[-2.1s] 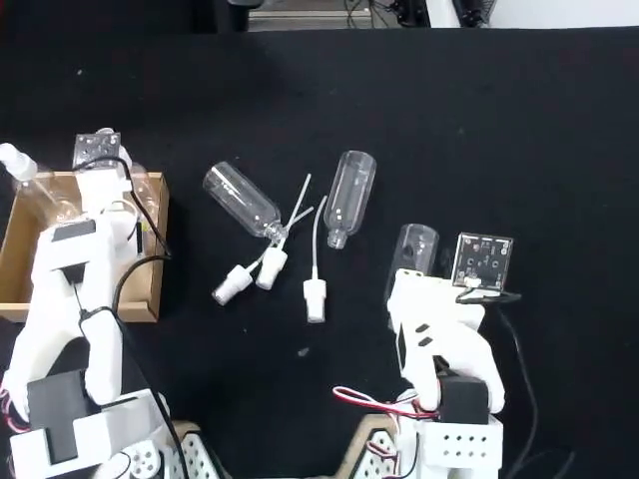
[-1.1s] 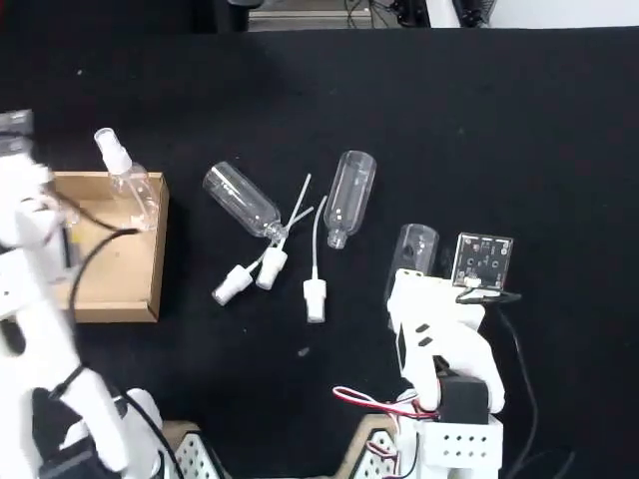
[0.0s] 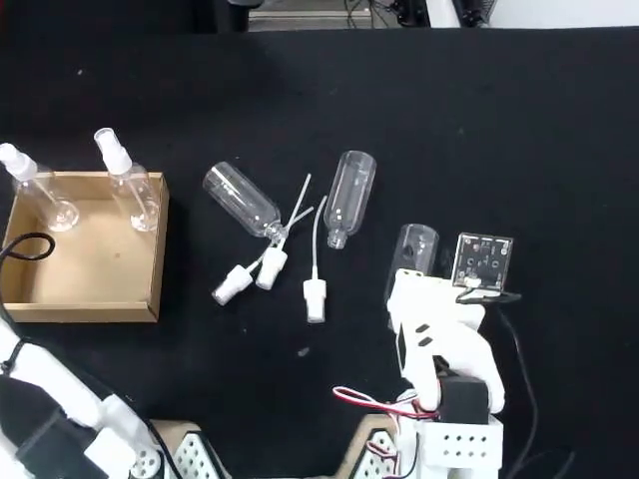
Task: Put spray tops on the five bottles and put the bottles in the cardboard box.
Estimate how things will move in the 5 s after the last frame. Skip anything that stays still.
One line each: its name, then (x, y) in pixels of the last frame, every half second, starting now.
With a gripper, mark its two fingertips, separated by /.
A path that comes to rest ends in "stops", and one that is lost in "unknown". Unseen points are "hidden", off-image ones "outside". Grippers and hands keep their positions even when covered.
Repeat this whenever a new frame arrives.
left gripper: outside outside (43, 262)/(72, 257) (48, 266)/(79, 261) (51, 271)/(82, 265) (84, 261)/(112, 257) (145, 259)/(169, 262) (138, 251)/(165, 260) (137, 237)/(166, 246) (169, 233)/(196, 248) (202, 230)/(227, 250)
right gripper: (429, 324)/(446, 327) (445, 325)/(462, 328) (509, 349)/(526, 354) (525, 369)/(541, 369) (507, 377)/(521, 370) (504, 378)/(518, 369) (489, 370)/(504, 362) (478, 347)/(495, 345) (447, 329)/(464, 326) (443, 315)/(461, 313) (439, 301)/(458, 300)

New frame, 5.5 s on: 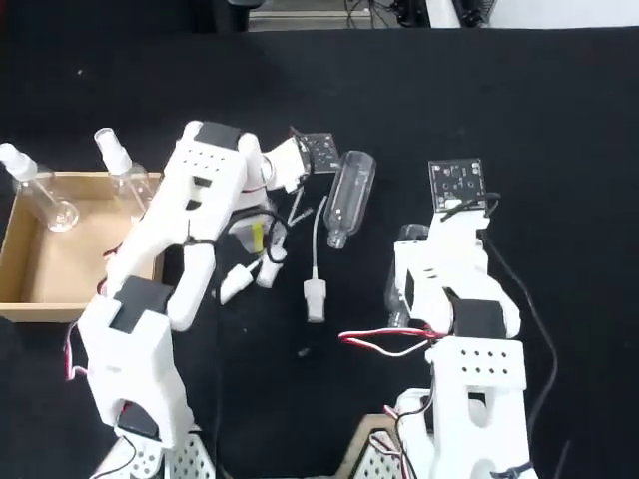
clear plastic bottle: (245, 202) (250, 197) (253, 194) (254, 193) (255, 193) (255, 193) (253, 193) (246, 197) (240, 202) (240, 224) (248, 273)
left gripper: (235, 226)/(258, 251) (245, 216)/(265, 241) (264, 218)/(283, 241) (276, 207)/(296, 224) (264, 187)/(290, 196) (241, 189)/(274, 184) (222, 191)/(263, 176) (224, 196)/(268, 183) (223, 196)/(267, 187) (227, 214)/(265, 213) (245, 266)/(271, 279)
right gripper: (435, 287)/(455, 286) (435, 287)/(455, 286) (435, 287)/(455, 286) (435, 287)/(455, 286) (435, 288)/(455, 287) (435, 288)/(455, 287) (435, 288)/(455, 287) (435, 288)/(455, 287) (435, 288)/(455, 287) (439, 288)/(459, 288) (449, 288)/(469, 289)

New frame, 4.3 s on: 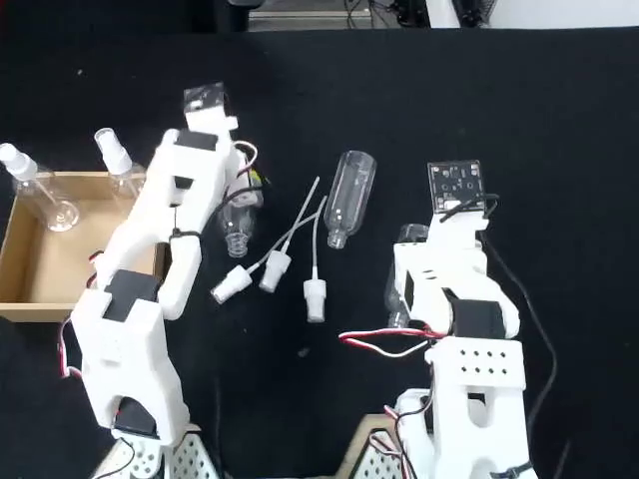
clear plastic bottle: (238, 205) (245, 253) (252, 302) (254, 344) (252, 382) (252, 404) (252, 403) (254, 351) (257, 325) (259, 315) (260, 307)
white spray top with tube: (251, 268) hidden hidden hidden hidden (251, 268) (251, 268) (251, 268) (251, 267) (253, 259) (254, 249)
left gripper: (220, 193)/(263, 187) (238, 245)/(268, 252) (256, 297)/(274, 318) (259, 328)/(271, 353) (251, 344)/(261, 367) (245, 362)/(251, 389) (242, 383)/(239, 425) (232, 335)/(238, 376) (237, 308)/(246, 349) (239, 296)/(243, 336) (239, 286)/(235, 324)
right gripper: (435, 288)/(455, 287) (445, 288)/(465, 288) (455, 288)/(475, 289) (481, 291)/(500, 293) (517, 296)/(536, 300) (536, 297)/(555, 303) (530, 294)/(549, 299) stops

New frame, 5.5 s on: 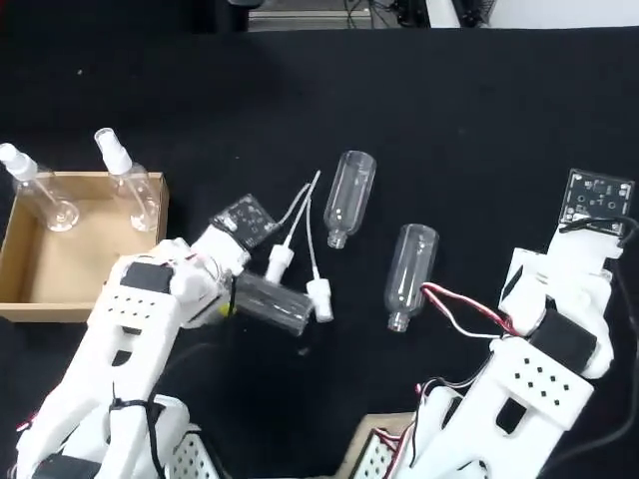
clear plastic bottle: (262, 298) (263, 294) (263, 295) (262, 294) (261, 291) (259, 288) (255, 296) (240, 324) (214, 365) stops
white spray top with tube: (287, 243) (291, 236) (291, 236) (291, 235) stops
left gripper: (240, 276)/(228, 312) (223, 283)/(243, 274) (247, 298)/(276, 275) (270, 314)/(298, 283) (264, 310)/(294, 270) (258, 307)/(290, 257) (247, 310)/(281, 260) (228, 325)/(265, 295) (210, 335)/(256, 355) (217, 340)/(266, 362) (215, 336)/(265, 357)
right gripper: (530, 294)/(549, 299) (530, 294)/(549, 299) (530, 294)/(549, 299) (530, 294)/(549, 299) (530, 294)/(549, 299) (530, 294)/(549, 299) (530, 295)/(549, 300) (523, 296)/(542, 300) (497, 297)/(517, 298) (485, 298)/(505, 297) (466, 299)/(486, 296)

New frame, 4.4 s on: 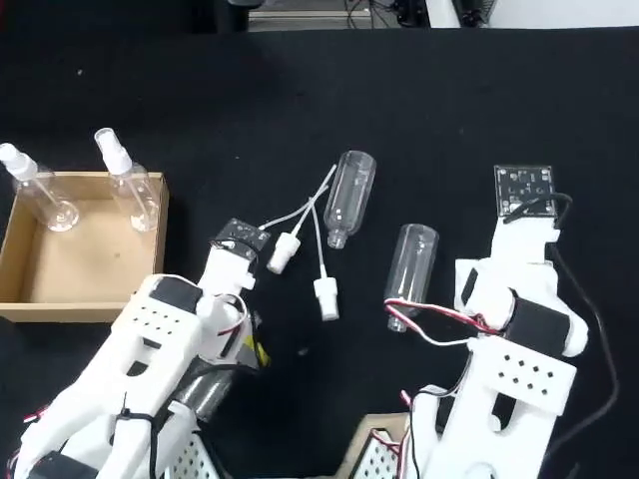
clear plastic bottle: (220, 370) (218, 367) (217, 365) (213, 360) (209, 361) (208, 359) (207, 355) (212, 361) (216, 365) (215, 362) (216, 359)
left gripper: (218, 340)/(267, 363) (215, 337)/(265, 358) (213, 333)/(264, 353) (209, 322)/(256, 333) (205, 322)/(251, 332) (203, 325)/(248, 340) (201, 319)/(247, 329) (206, 327)/(252, 341) (210, 333)/(256, 350) (209, 332)/(255, 348) (210, 328)/(255, 343)
right gripper: (489, 297)/(509, 297) (470, 299)/(490, 296) (450, 300)/(471, 295) (437, 303)/(458, 296) (399, 312)/(420, 299) (395, 315)/(418, 301) (390, 314)/(416, 298) (387, 314)/(416, 296) (383, 313)/(415, 294) (366, 314)/(398, 295) (334, 310)/(364, 296)

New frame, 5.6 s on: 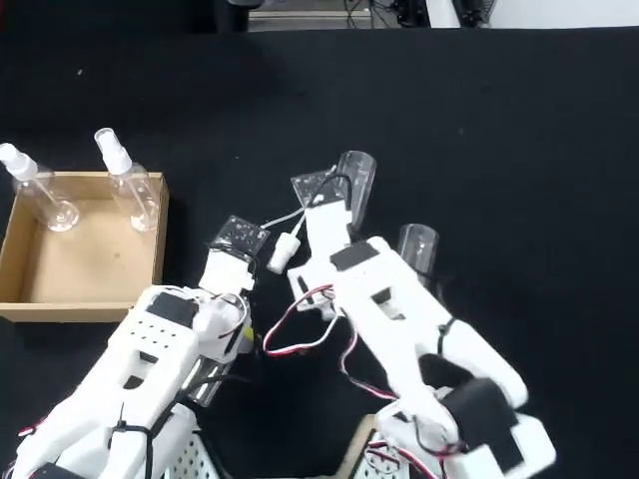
white spray top with tube: (323, 274) (339, 268) (444, 241) (534, 249) hidden hidden hidden (539, 306) (547, 328) (542, 332) (538, 330)
right gripper: (315, 298)/(338, 293) (332, 294)/(356, 289) (434, 265)/(457, 265) (507, 272)/(528, 285) (502, 285)/(518, 295) (506, 298)/(515, 296) (510, 311)/(511, 297) (514, 323)/(514, 302) (517, 333)/(527, 312) (512, 337)/(522, 315) (509, 335)/(518, 313)

